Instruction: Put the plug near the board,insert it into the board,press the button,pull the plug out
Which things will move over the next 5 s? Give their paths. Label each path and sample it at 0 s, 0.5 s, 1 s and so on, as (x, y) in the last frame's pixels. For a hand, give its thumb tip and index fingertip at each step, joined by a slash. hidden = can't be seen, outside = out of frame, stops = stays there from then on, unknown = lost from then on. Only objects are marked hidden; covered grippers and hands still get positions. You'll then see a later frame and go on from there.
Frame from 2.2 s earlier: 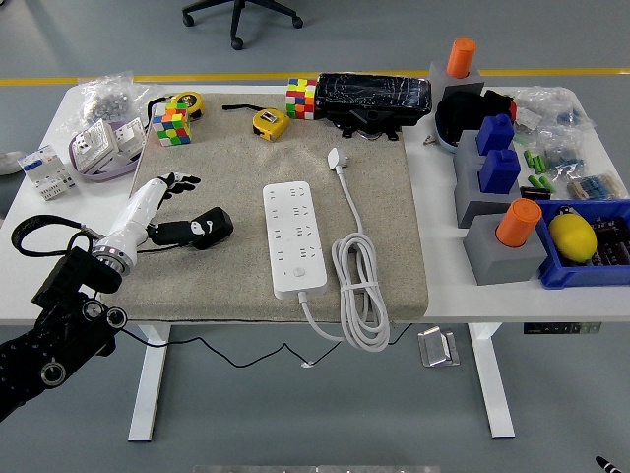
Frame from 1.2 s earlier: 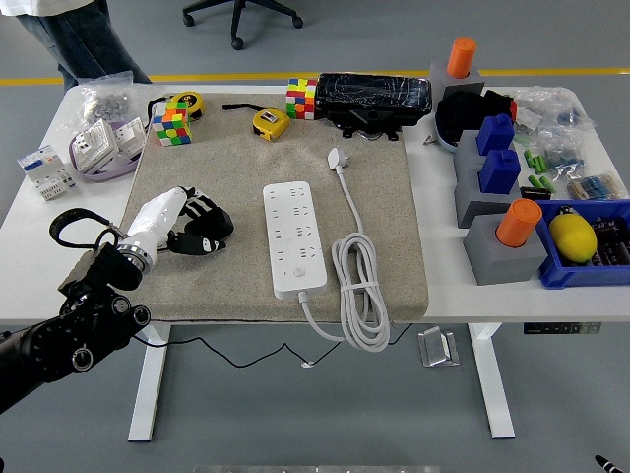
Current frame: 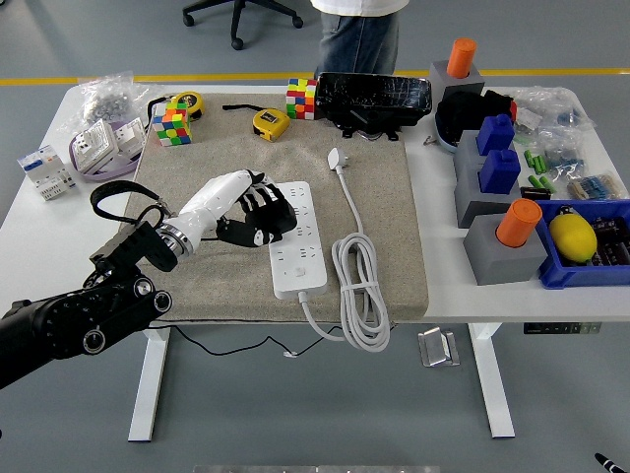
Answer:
black power adapter plug: (274, 220) (264, 226) (260, 228) (257, 232) (255, 235) (255, 235) (255, 234) (257, 230) (262, 226) stops
left robot hand: (280, 236)/(279, 192) (270, 243)/(268, 198) (266, 245)/(264, 200) (268, 246)/(268, 199) (271, 235)/(266, 185) (266, 230)/(251, 186) (270, 251)/(251, 214) (285, 252)/(265, 214) (303, 249)/(286, 211) (317, 250)/(305, 215) (321, 250)/(309, 217)
human hand with watch: outside outside outside outside outside outside (337, 98)/(330, 123) (267, 166)/(271, 188) stops

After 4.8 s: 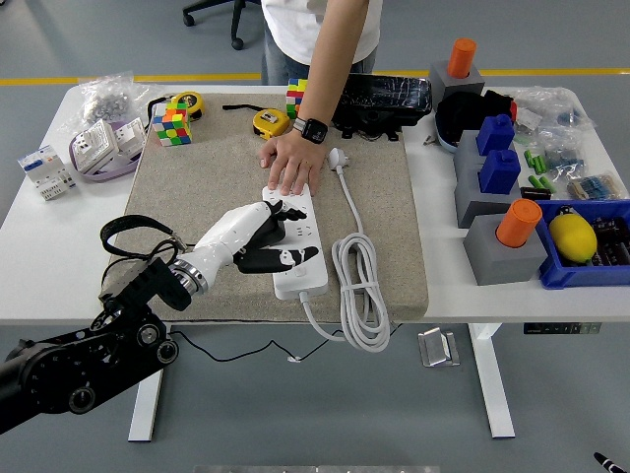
left robot hand: (318, 250)/(306, 216) (324, 251)/(313, 218) (331, 251)/(320, 220) (326, 227)/(315, 196) (286, 289)/(282, 253) (281, 303)/(295, 258) (288, 309)/(303, 268) (289, 304)/(306, 265) (305, 267)/(313, 233) (304, 239)/(299, 219) (308, 254)/(304, 232)

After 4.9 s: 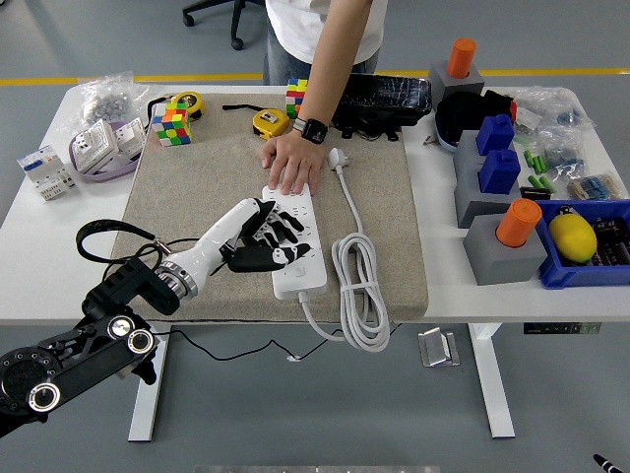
black power adapter plug: (263, 228) (263, 228) (263, 228) (263, 228) (263, 228) (263, 228) (263, 228) (263, 222) (241, 211) (223, 218) (217, 227)
left robot hand: (309, 246)/(303, 229) (301, 299)/(308, 256) (289, 310)/(302, 267) (286, 315)/(303, 271) (299, 228)/(296, 199) (293, 233)/(285, 187) (281, 242)/(271, 196) (275, 237)/(264, 199) (252, 226)/(242, 189) (235, 232)/(223, 198) (232, 214)/(210, 160)
human hand with watch: (264, 166)/(271, 188) (264, 166)/(271, 188) (264, 166)/(271, 188) (265, 166)/(272, 188) (264, 166)/(271, 188) (264, 166)/(271, 188) (264, 166)/(271, 188) (264, 166)/(271, 188) (264, 166)/(271, 188) (228, 94)/(238, 99) (150, 28)/(162, 35)

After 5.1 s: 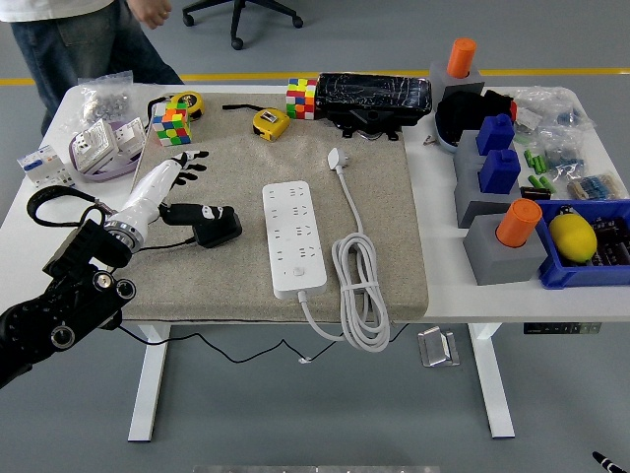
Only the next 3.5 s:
black power adapter plug: (217, 229) (222, 245) stops
left robot hand: (232, 211)/(209, 154) (168, 143)/(145, 124) (144, 140)/(124, 125) (132, 141)/(114, 130) (129, 140)/(111, 129) (123, 135)/(106, 125) (120, 130)/(103, 120) (121, 130)/(103, 119)

